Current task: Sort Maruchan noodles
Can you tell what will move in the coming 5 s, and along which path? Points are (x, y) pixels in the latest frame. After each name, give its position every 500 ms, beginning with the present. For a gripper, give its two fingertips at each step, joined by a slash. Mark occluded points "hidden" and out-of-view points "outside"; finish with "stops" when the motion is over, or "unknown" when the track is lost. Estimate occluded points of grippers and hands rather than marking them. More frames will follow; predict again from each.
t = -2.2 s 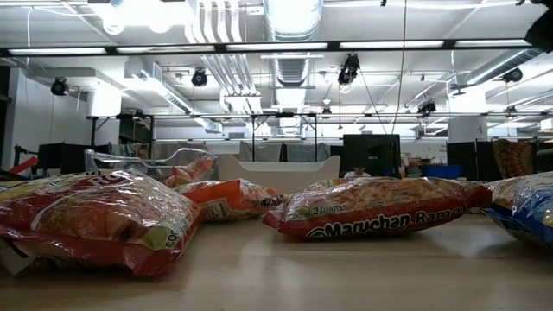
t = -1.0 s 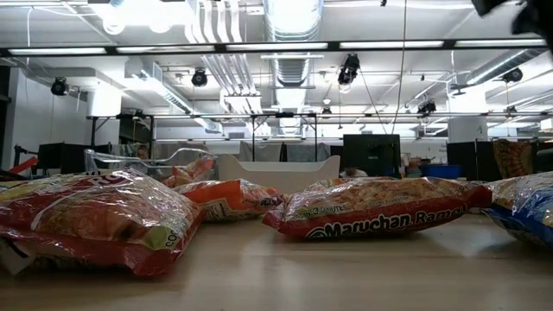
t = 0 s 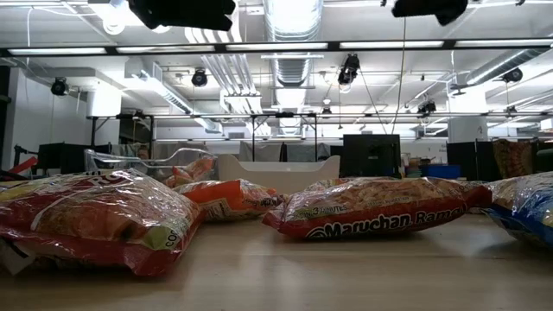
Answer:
blue ramen packet: hidden hidden hidden hidden hidden hidden hidden hidden hidden (371, 138) (312, 104)
robot's left gripper: (230, 25)/(233, 10) (232, 19)/(235, 1) (229, 26)/(229, 14) (228, 27)/(230, 19) (225, 11)/(228, 13) (214, 4)/(219, 11) (212, 6)/(217, 14) (210, 11)/(215, 19) (210, 11)/(215, 19) (208, 15)/(213, 24) (210, 56)/(215, 67)
robot's right gripper: (394, 9)/(392, 13) (380, 31)/(380, 36) (364, 27)/(369, 45) (381, 117)/(392, 126) (399, 166)/(402, 165) (400, 189)/(400, 182) (415, 214)/(414, 206) (407, 199)/(407, 199) (401, 157)/(401, 157) (370, 104)/(370, 104) (311, 71)/(311, 71)

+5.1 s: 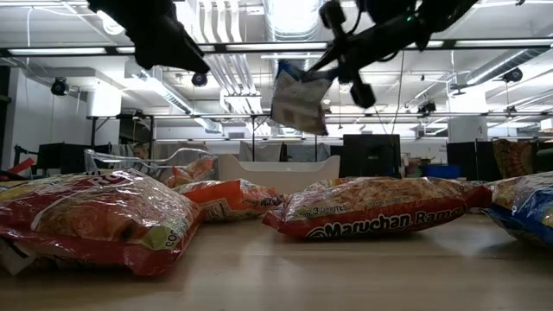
blue ramen packet: (301, 98) (278, 130) (256, 156) (243, 170) (243, 173) (243, 173) (243, 173) (243, 173) (239, 172) (234, 172) (241, 173)
white plastic bin: (278, 181) (277, 181) (276, 181) (274, 181) (274, 181) (274, 181) (274, 181) (274, 181) (270, 181) (265, 181) (273, 181)
robot's left gripper: (202, 56)/(207, 68) (165, 32)/(173, 36) (162, 26)/(171, 28) (162, 24)/(171, 26) (167, 39)/(172, 40) (179, 104)/(178, 109) (199, 152)/(199, 152) (212, 170)/(212, 170) (225, 164)/(225, 164) (198, 157)/(198, 157) (210, 166)/(210, 166)
robot's right gripper: (302, 78)/(302, 78) (265, 117)/(266, 117) (255, 134)/(255, 135) (244, 144)/(249, 151) (245, 128)/(256, 138) (287, 152)/(289, 153) (291, 172)/(291, 172) (286, 176)/(286, 176) (273, 176)/(273, 176) (265, 174)/(265, 174) (265, 176)/(265, 176)

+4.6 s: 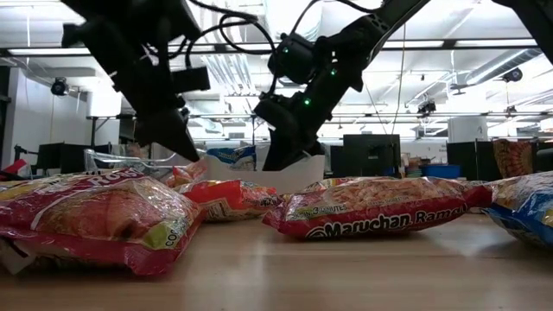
white plastic bin: (264, 181) (276, 181) (282, 181) stops
orange ramen packet: (226, 200) (226, 200) (226, 200) (226, 200) (226, 200) (226, 200) (226, 200) (226, 200) (226, 200) (210, 155) (192, 105)
robot's left gripper: (196, 159)/(196, 159) (214, 166)/(214, 166) (220, 162)/(220, 162) (219, 124)/(219, 124) (226, 79)/(226, 79) (226, 83)/(226, 80) (215, 144)/(206, 145) (224, 173)/(219, 183) (227, 204)/(225, 216) (219, 161)/(219, 161) (204, 48)/(204, 48)
robot's right gripper: (265, 175)/(265, 175) (263, 176)/(263, 176) (243, 157)/(243, 157) (278, 120)/(278, 120) (336, 102)/(336, 102) (350, 102)/(350, 102) (354, 91)/(354, 91) stops

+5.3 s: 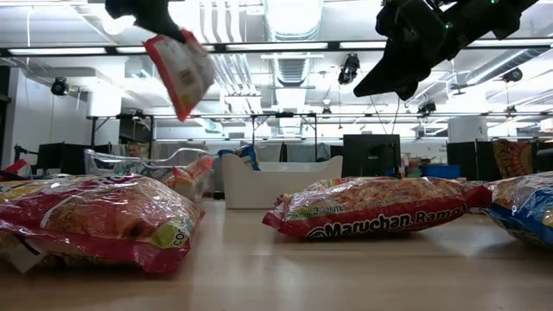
orange ramen packet: (181, 72) (143, 119) (136, 143) (128, 166) (133, 178) (138, 186) hidden hidden hidden hidden hidden
robot's left gripper: (182, 43)/(182, 43) (147, 99)/(147, 99) (144, 135)/(144, 135) (128, 157)/(130, 158) (126, 150)/(128, 151) (137, 135)/(139, 136) (182, 103)/(183, 104) (221, 12)/(219, 11) outside stops
robot's right gripper: (355, 92)/(355, 92) (355, 92)/(355, 92) (355, 93)/(355, 93) (356, 95)/(356, 95) (357, 95)/(357, 96) (357, 96)/(357, 96) (358, 102)/(358, 102) (405, 138)/(405, 138) (440, 134)/(440, 134) (484, 179)/(488, 173) (487, 210)/(488, 198)

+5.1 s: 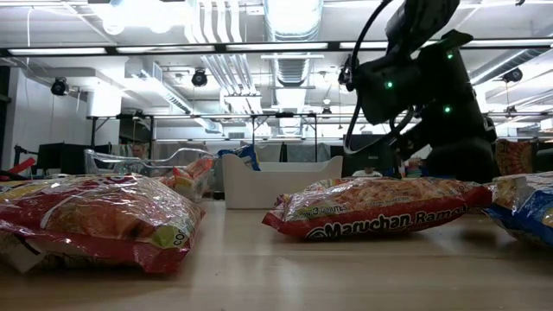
blue ramen packet: (482, 197) (435, 143) (388, 90) (342, 92) (297, 132) (268, 162) (269, 174) stops
robot's left gripper: outside outside (230, 16)/(229, 15) (228, 45)/(227, 46) (198, 20)/(198, 20) (194, 20)/(194, 20) (195, 17)/(195, 17) (196, 13)/(196, 13) (198, 8)/(198, 8) (206, 6)/(206, 6) (207, 2)/(207, 2)
robot's right gripper: (487, 209)/(488, 200) (479, 180)/(479, 179) (412, 86)/(412, 86) (322, 48)/(323, 49) (284, 122)/(284, 123) (267, 157)/(268, 158) (269, 151)/(281, 162) (321, 93)/(333, 108) (369, 144)/(384, 155) (355, 170)/(370, 182) (352, 180)/(368, 193)

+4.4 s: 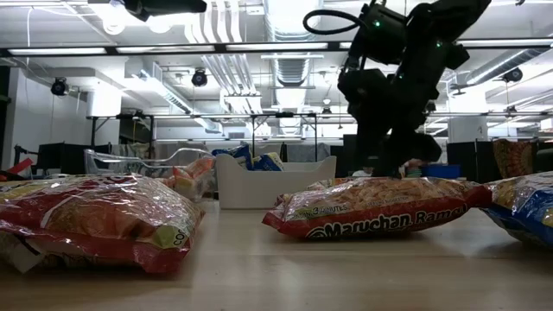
orange ramen packet: (344, 199) (344, 199) (344, 199) (322, 197) (318, 184) (317, 170) (315, 157) (314, 149) (307, 129) (270, 77) (187, 82)
robot's left gripper: (206, 8)/(206, 8) (207, 3)/(207, 3) outside outside (228, 4)/(228, 4) (258, 46)/(265, 31) (289, 109)/(300, 99) (298, 125)/(306, 120) (302, 106)/(302, 106) (268, 41)/(268, 41) (186, 63)/(186, 63)
robot's right gripper: (356, 167)/(372, 180) (353, 178)/(368, 191) (356, 185)/(371, 200) (325, 205)/(338, 219) (318, 176)/(319, 176) (312, 123)/(312, 123) (311, 119)/(311, 119) (310, 118)/(310, 118) (313, 91)/(312, 93) outside/(346, 11) outside/(363, 4)

